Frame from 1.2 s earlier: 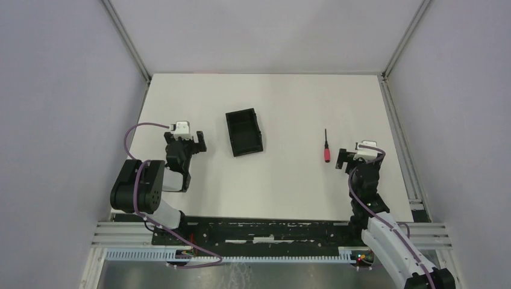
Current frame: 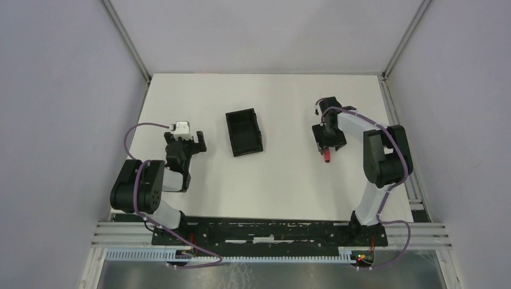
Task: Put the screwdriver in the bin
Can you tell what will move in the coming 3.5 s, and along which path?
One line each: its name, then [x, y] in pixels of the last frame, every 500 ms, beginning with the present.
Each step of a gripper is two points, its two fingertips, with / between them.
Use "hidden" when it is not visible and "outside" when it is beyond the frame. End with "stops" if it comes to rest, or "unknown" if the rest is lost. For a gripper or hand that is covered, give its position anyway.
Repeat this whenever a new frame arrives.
red-handled screwdriver: [327, 146] [324, 133] [294, 109] [245, 118] [243, 130] [244, 134] stops
robot's right gripper: [322, 152]/[335, 149] [328, 131]/[328, 131] [296, 109]/[296, 109] [244, 125]/[244, 125] [242, 132]/[250, 124] [238, 110]/[254, 97] [291, 113]/[313, 104] [330, 149]/[353, 146]

